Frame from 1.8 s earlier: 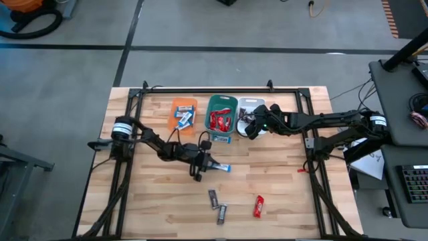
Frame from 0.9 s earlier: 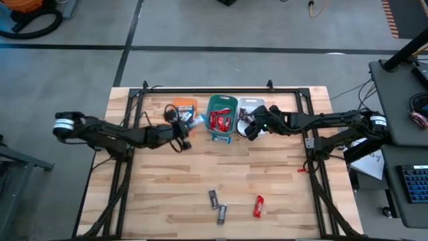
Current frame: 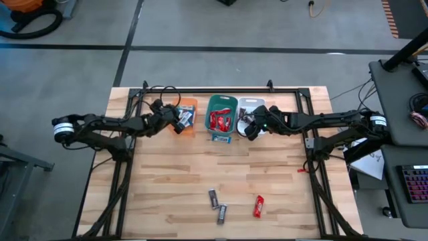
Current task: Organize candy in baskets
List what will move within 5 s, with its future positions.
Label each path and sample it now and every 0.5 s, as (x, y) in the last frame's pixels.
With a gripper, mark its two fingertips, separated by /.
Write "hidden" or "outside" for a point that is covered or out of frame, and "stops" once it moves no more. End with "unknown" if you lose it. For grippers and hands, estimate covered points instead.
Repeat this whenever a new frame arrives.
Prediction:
red candy bar: (258, 206) (258, 206) (258, 206) (258, 206) (258, 206) (258, 206) (258, 206) (256, 200) (252, 192) hidden hidden
robot's left gripper: (176, 109)/(179, 112) (177, 109)/(181, 113) (186, 117)/(189, 122) stops
robot's right gripper: (248, 122)/(253, 118) (246, 128)/(251, 124) (239, 147)/(243, 143) (240, 175)/(242, 171) (254, 203)/(258, 199) (256, 205)/(264, 200) (255, 203)/(262, 199) (259, 200)/(261, 199) (257, 196)/(257, 196) (234, 160)/(235, 159) (219, 121)/(219, 121)

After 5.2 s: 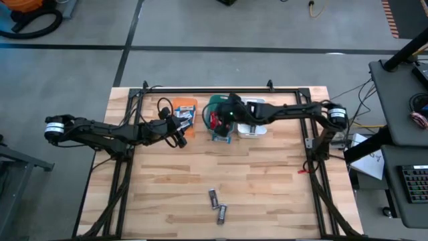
robot's left gripper: (188, 119)/(191, 124) (191, 125)/(194, 130) (195, 144)/(196, 150) (196, 168)/(194, 174) (203, 182)/(200, 187) (207, 186)/(204, 192) (212, 189)/(208, 194) (214, 189)/(210, 194) (213, 192)/(212, 193) stops
robot's right gripper: (216, 114)/(216, 113) (215, 114)/(215, 114) (214, 116)/(215, 113) (221, 124)/(222, 121) (238, 160)/(238, 157) (251, 191)/(251, 187) (259, 205)/(260, 198) (258, 202)/(260, 195) (258, 201)/(259, 194) (248, 198)/(248, 191) (231, 199)/(230, 191)

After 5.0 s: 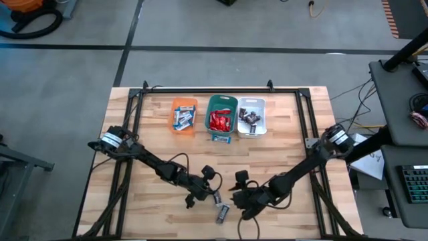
dark brown candy bar: (217, 197) (217, 197) (217, 197) (216, 197) (217, 197) (224, 185) hidden hidden hidden hidden hidden
robot's left gripper: (213, 192)/(213, 192) (213, 192)/(213, 192) (213, 192)/(213, 192) (213, 192)/(213, 192) (213, 191)/(212, 192) (208, 184)/(206, 187) (202, 177)/(201, 180) (192, 159)/(191, 163) (188, 158)/(188, 161) (190, 158)/(190, 162) (192, 159)/(191, 163)
robot's right gripper: (231, 199)/(230, 191) (223, 203)/(221, 196) (220, 202)/(218, 196) (218, 199)/(217, 199) (218, 199)/(218, 199) (223, 186)/(223, 186) (234, 139)/(234, 139) (250, 105)/(250, 105) (253, 107)/(253, 106) (252, 108)/(255, 104) (246, 127)/(248, 124)

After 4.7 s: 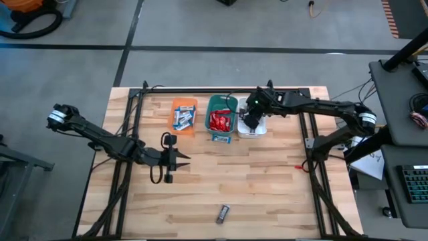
blue and white candy bar: (221, 139) (221, 139) (221, 139) (221, 139) (221, 139) (221, 139) (221, 139) (221, 139) (220, 138) (218, 138) (216, 148)
robot's left gripper: (190, 158)/(190, 162) (192, 161)/(192, 164) (191, 163)/(191, 167) (191, 156)/(192, 159) (191, 150)/(191, 153) stops
robot's right gripper: (250, 111)/(252, 107) (246, 143)/(248, 139) (251, 169)/(252, 166) (237, 166)/(237, 165) (227, 150)/(227, 149) (228, 144)/(228, 144) (228, 141)/(228, 141) (227, 140)/(228, 139) (226, 142)/(227, 141) (222, 141)/(223, 140) (221, 148)/(222, 147)

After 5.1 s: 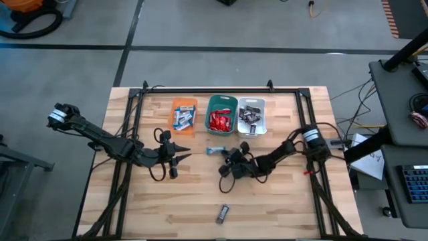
blue and white candy bar: (216, 151) (217, 152) (217, 152) (217, 152) (217, 152) (214, 156) (212, 159) (206, 159) (200, 159) (195, 159) (194, 154)
robot's left gripper: (190, 150)/(191, 153) (190, 150)/(191, 153) (190, 149)/(191, 153) (190, 149)/(191, 153) (191, 149)/(191, 153) (191, 149)/(192, 153) (190, 153)/(191, 157) (190, 152)/(191, 163) (191, 153)/(191, 163) (192, 156)/(192, 158) (192, 155)/(192, 155)
robot's right gripper: (221, 151)/(222, 150) (232, 164)/(233, 164) (231, 155)/(232, 153) (224, 158)/(226, 150) (221, 157)/(223, 149) (217, 158)/(218, 153) (217, 160)/(217, 159) (211, 163)/(211, 163) (203, 160)/(203, 160) (202, 160)/(202, 159) (202, 160)/(202, 155)

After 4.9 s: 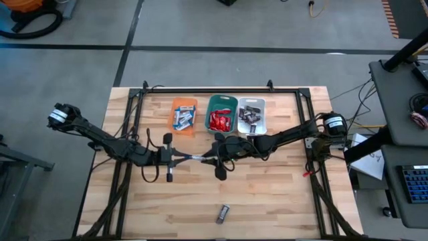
blue and white candy bar: (195, 158) (188, 138) (181, 118) stops
robot's left gripper: (192, 156)/(192, 156) (184, 128)/(184, 128) (181, 111)/(181, 111) (178, 109)/(179, 110) (180, 110)/(183, 114) (196, 135)/(197, 140) (199, 147)/(199, 153) stops
robot's right gripper: (202, 160)/(202, 157) (211, 147)/(214, 139) (214, 149)/(216, 141) (214, 150)/(217, 143) (218, 163)/(219, 155) (228, 190)/(225, 182) (227, 204)/(224, 196) (227, 214)/(223, 206) (225, 216)/(221, 208) (224, 212)/(221, 206) (223, 210)/(222, 208)

